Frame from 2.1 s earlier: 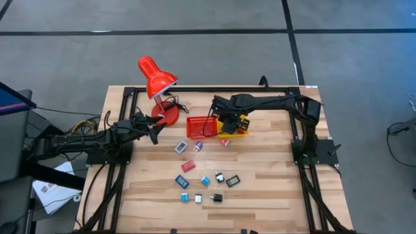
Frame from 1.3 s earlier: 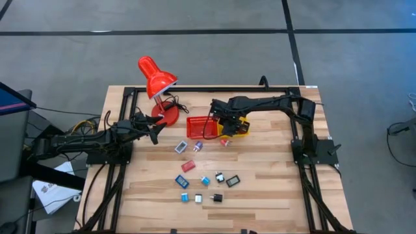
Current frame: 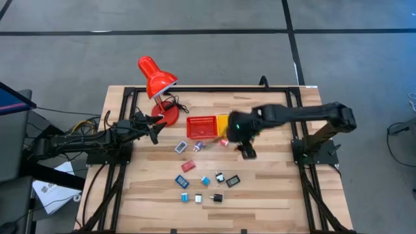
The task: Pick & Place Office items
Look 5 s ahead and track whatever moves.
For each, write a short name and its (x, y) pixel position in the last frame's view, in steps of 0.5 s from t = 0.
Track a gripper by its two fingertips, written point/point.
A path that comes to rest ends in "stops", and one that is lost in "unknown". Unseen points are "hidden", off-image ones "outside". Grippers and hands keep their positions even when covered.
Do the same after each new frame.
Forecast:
robot's right gripper: (235, 148)/(233, 141) (241, 174)/(238, 165) (238, 185)/(235, 178) (236, 185)/(233, 180) (236, 186)/(233, 180) (237, 188)/(232, 177) (237, 188)/(232, 178) (236, 188)/(232, 177) (236, 188)/(232, 177) (236, 190)/(232, 179) (236, 191)/(232, 180)

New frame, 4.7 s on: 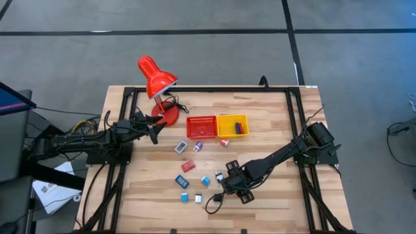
robot's right gripper: (237, 190)/(232, 180) (236, 190)/(231, 180) (235, 189)/(230, 178) (232, 189)/(228, 178) (232, 188)/(229, 177) (231, 187)/(229, 178) (232, 188)/(231, 183) (229, 177)/(229, 177) (233, 177)/(233, 174) (238, 187)/(234, 174) (238, 186)/(234, 173)

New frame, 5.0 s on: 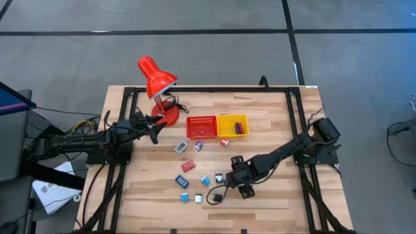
black rectangular eraser: (231, 182) (231, 183) (228, 182) (226, 182) (217, 168) (207, 153) (199, 142) stops
robot's left gripper: (163, 117)/(167, 122) (163, 117)/(167, 122) (163, 117)/(167, 122) (163, 116)/(167, 121) (161, 111)/(164, 115) (175, 120)/(174, 129) (189, 136)/(185, 145) (192, 135)/(188, 144) (193, 133)/(190, 142) (198, 134)/(195, 144) (197, 134)/(193, 143)
robot's right gripper: (238, 186)/(234, 173) (238, 186)/(235, 178) (237, 186)/(236, 179) (233, 187)/(232, 181) (222, 167)/(223, 163) (207, 147)/(206, 146) (206, 147)/(204, 147) stops

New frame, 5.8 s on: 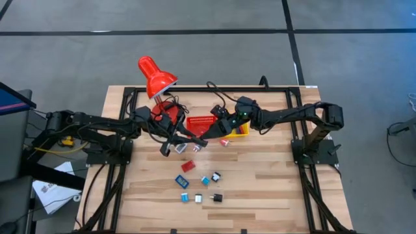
black rectangular eraser: (200, 142) (200, 140) (202, 124) (202, 124) (202, 124) (202, 124) (208, 127) (222, 130) (228, 127) hidden hidden
robot's left gripper: (196, 137)/(194, 140) (196, 135)/(195, 138) (197, 120)/(196, 123) (197, 120)/(196, 122) (197, 120)/(196, 122) (197, 120)/(196, 122) (196, 116)/(194, 122) (192, 116)/(190, 127) stops
robot's right gripper: (201, 138)/(200, 139) (200, 115)/(197, 110) (207, 114)/(207, 105) (204, 123)/(205, 113) (201, 129)/(202, 122) (200, 126)/(201, 123) (205, 127)/(206, 125) (224, 130)/(225, 129) (229, 115)/(231, 115) (229, 122)/(231, 122) (230, 124)/(232, 124)

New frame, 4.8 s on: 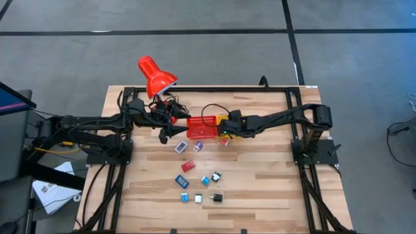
robot's left gripper: (191, 116)/(189, 127) (191, 116)/(189, 127) (191, 116)/(189, 127) (191, 116)/(189, 127) (191, 116)/(189, 127) (191, 116)/(189, 127) (191, 116)/(189, 127) (192, 133)/(185, 146) (189, 150)/(188, 164) (188, 138)/(195, 148) (190, 141)/(198, 149)
robot's right gripper: (230, 125)/(231, 124) (230, 124)/(233, 124) (229, 126)/(231, 126) (228, 128)/(230, 127) (227, 128)/(231, 127) (230, 125)/(235, 124) (228, 128)/(231, 125) (236, 130)/(237, 126) (238, 134)/(239, 130) stops

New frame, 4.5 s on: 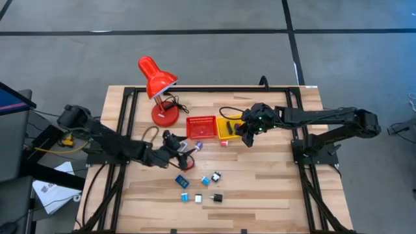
purple charger: (198, 146) (198, 146) (198, 146) (198, 146) (198, 147) (198, 147) (198, 144) (198, 140) (199, 136) (200, 131) (201, 128)
robot's left gripper: (188, 138)/(195, 148) (190, 141)/(198, 149) (193, 142)/(201, 150) (194, 143)/(203, 150) (195, 143)/(201, 148) (197, 146)/(201, 149) (198, 145)/(202, 148) (198, 143)/(201, 148) (192, 128)/(195, 131) (197, 128)/(200, 131) (192, 128)/(195, 131)

